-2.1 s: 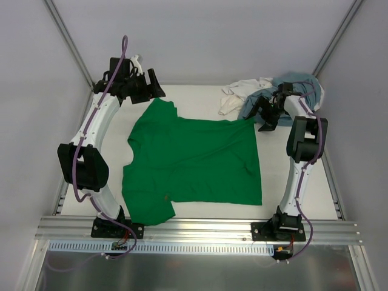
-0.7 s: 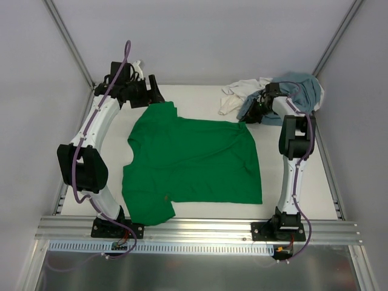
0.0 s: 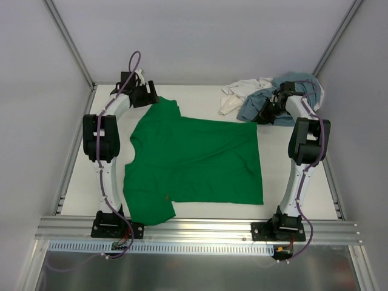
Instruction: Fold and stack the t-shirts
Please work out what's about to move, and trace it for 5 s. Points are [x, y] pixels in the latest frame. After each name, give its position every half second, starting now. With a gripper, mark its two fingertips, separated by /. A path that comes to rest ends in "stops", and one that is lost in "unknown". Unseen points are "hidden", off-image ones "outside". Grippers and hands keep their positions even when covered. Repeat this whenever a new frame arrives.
robot's left gripper: [147, 104]/[160, 101] [150, 91]/[162, 89] [151, 99]/[163, 95] [154, 102]/[165, 97] [155, 102]/[164, 98] [159, 103]/[159, 103] [157, 93]/[157, 93] [157, 97]/[157, 97] [149, 98]/[163, 92] [149, 101]/[162, 95] [150, 98]/[160, 91]

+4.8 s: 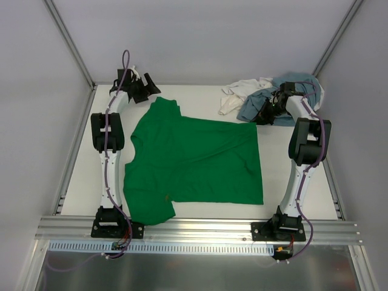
green t-shirt: [190, 162] [190, 162] [190, 162] [190, 162] [190, 159] [190, 161] [190, 164] [191, 168] [192, 171] stops
robot's left gripper: [148, 99]/[160, 92] [154, 100]/[163, 91] [161, 101]/[167, 96] [163, 102]/[163, 102] [158, 92]/[159, 92] [160, 101]/[160, 101] [162, 107]/[162, 107] [159, 125]/[159, 125] [154, 145]/[155, 145] [144, 161]/[161, 155] [147, 149]/[163, 144]

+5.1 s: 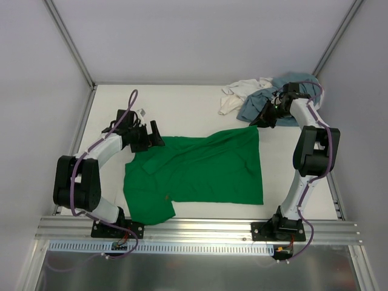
robot's left gripper: [148, 149]/[164, 144] [162, 133]/[176, 131] [159, 143]/[173, 145] [159, 143]/[171, 147] [165, 145]/[176, 148] [171, 146]/[171, 146] [176, 159]/[176, 159] [165, 172]/[179, 173] [155, 160]/[173, 162] [146, 173]/[165, 175] [152, 141]/[172, 143]

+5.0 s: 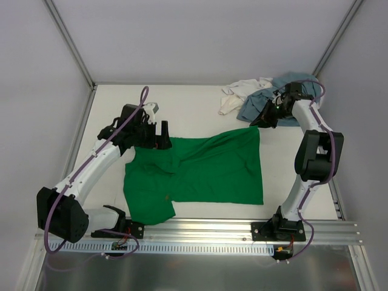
robot's left gripper: [152, 143]/[171, 145] [157, 130]/[176, 131] [157, 131]/[175, 133] [157, 132]/[176, 133] [158, 132]/[176, 133] [159, 131]/[177, 132] [159, 129]/[177, 131] [157, 128]/[175, 130] [156, 128]/[175, 131] [149, 139]/[167, 138] [146, 138]/[164, 135]
robot's right gripper: [251, 126]/[251, 126] [252, 125]/[252, 125] [246, 123]/[249, 125] [247, 118]/[247, 118] [248, 126]/[248, 126] [251, 138]/[251, 138] [253, 151]/[253, 151] [255, 154]/[262, 159] [252, 149]/[268, 160] [255, 125]/[270, 137] [247, 126]/[261, 138]

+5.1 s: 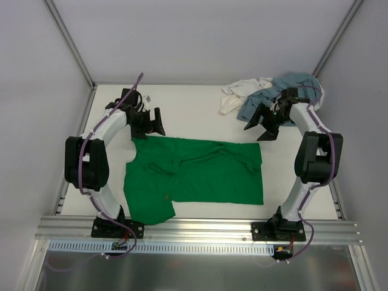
green t-shirt: [190, 177] [190, 177] [190, 177] [190, 177] [189, 168] [189, 154] [189, 153] [189, 153] [189, 153] [189, 151] [188, 147]
robot's left gripper: [147, 138]/[165, 134] [150, 142]/[167, 138] [152, 148]/[168, 143] [150, 151]/[167, 146] [148, 141]/[166, 137] [150, 122]/[167, 117] [149, 120]/[166, 115] [147, 117]/[166, 113] [151, 140]/[169, 135] [151, 135]/[169, 131] [151, 127]/[168, 123]
robot's right gripper: [245, 129]/[257, 139] [241, 136]/[253, 145] [240, 144]/[254, 154] [239, 145]/[253, 156] [237, 134]/[250, 145] [236, 112]/[247, 124] [236, 110]/[246, 123] [241, 106]/[252, 119] [255, 92]/[266, 105] [257, 93]/[269, 107] [259, 89]/[271, 103]

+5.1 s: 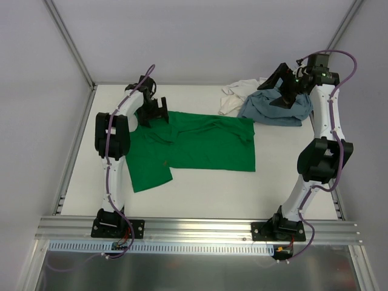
robot's left gripper: [150, 127]/[168, 122] [152, 114]/[169, 107] [164, 119]/[180, 113] [163, 120]/[180, 115] [169, 116]/[184, 112] [170, 116]/[184, 114] [164, 130]/[179, 128] stops
robot's right gripper: [259, 89]/[270, 103] [246, 99]/[257, 112] [223, 113]/[233, 124] [219, 114]/[228, 124] [216, 107]/[227, 114] [229, 103]/[247, 102] [218, 116]/[235, 112] [213, 124]/[229, 122] [217, 117]/[232, 116] [216, 120]/[230, 120] [222, 127]/[224, 127]

